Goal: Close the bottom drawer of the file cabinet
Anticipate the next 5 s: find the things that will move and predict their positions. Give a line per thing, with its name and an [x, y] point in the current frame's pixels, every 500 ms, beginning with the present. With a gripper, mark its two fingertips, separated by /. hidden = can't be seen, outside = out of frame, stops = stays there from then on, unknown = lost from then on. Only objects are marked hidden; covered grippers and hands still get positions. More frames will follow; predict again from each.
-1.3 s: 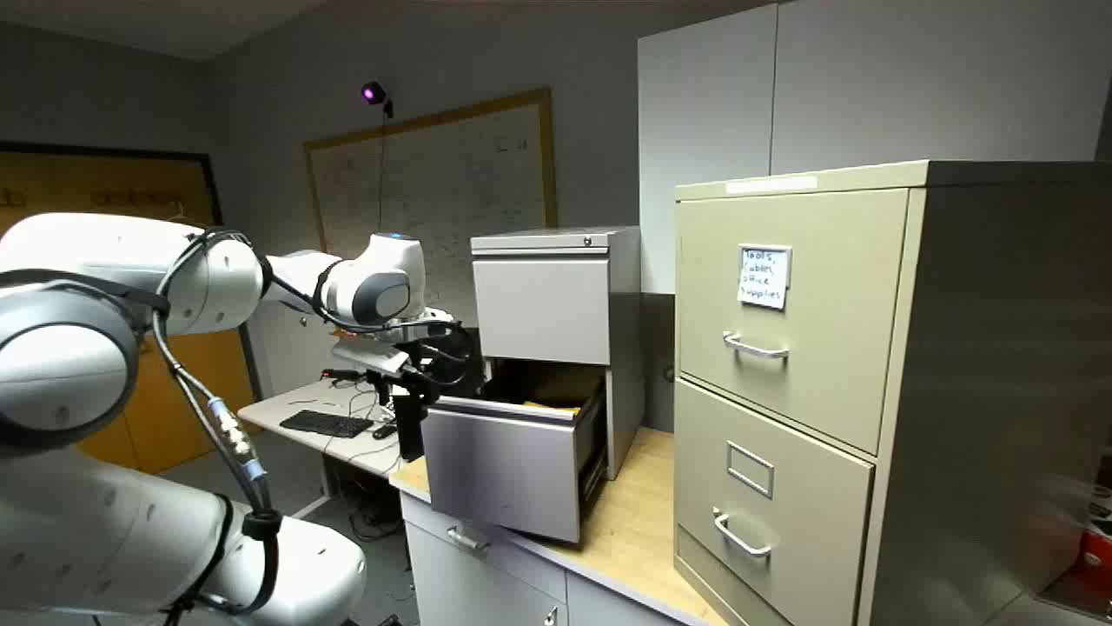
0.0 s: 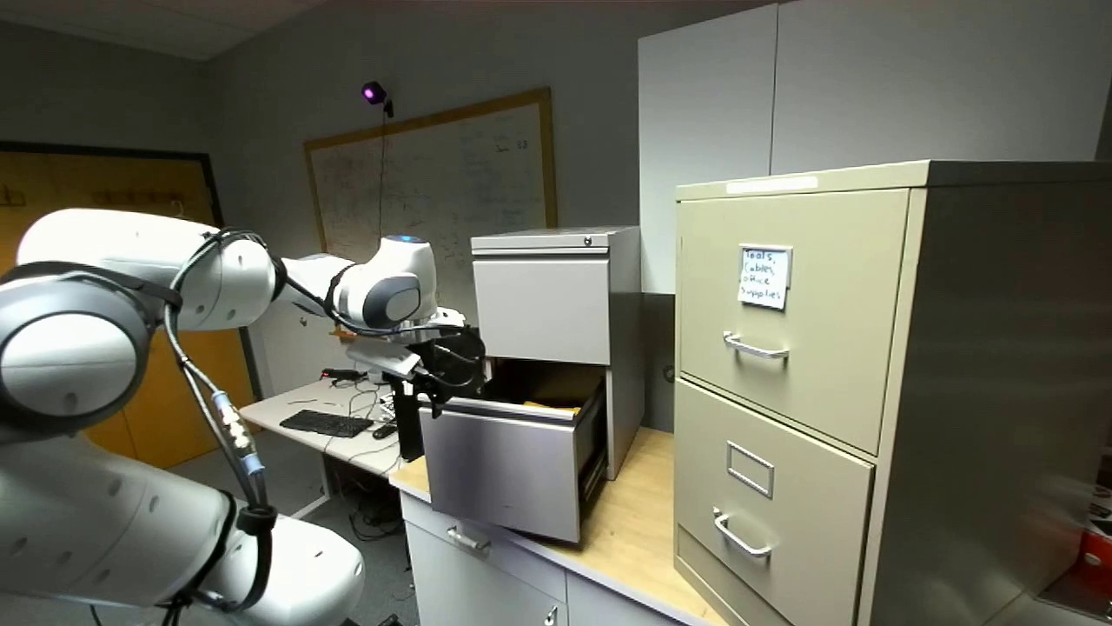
gray metal file drawer: [514, 452] [514, 452] [516, 449] [522, 443] [528, 437] stops
gripper: [437, 415]/[403, 401] [471, 422]/[447, 409] [492, 426]/[486, 421] [500, 406]/[500, 406] [497, 392]/[497, 392] [484, 337]/[484, 337] [494, 331]/[493, 331] [517, 350]/[517, 350] [524, 383]/[524, 382] [526, 403]/[526, 402] [527, 431]/[527, 430]

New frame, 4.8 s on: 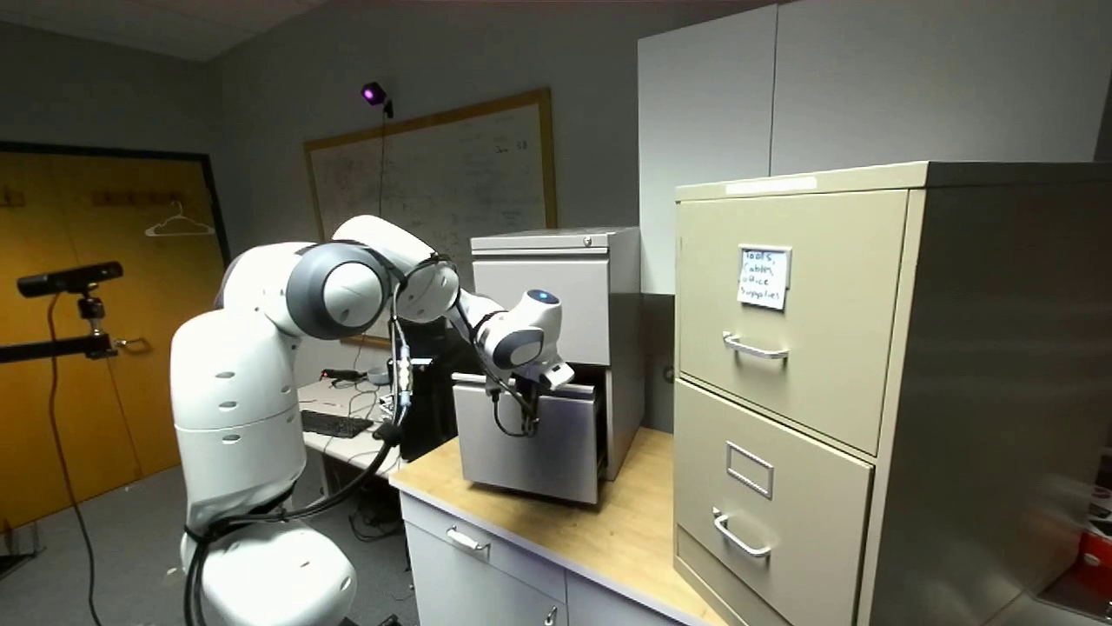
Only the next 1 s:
gripper: [526, 430]/[526, 429] [525, 409]/[525, 408] [518, 384]/[518, 383]

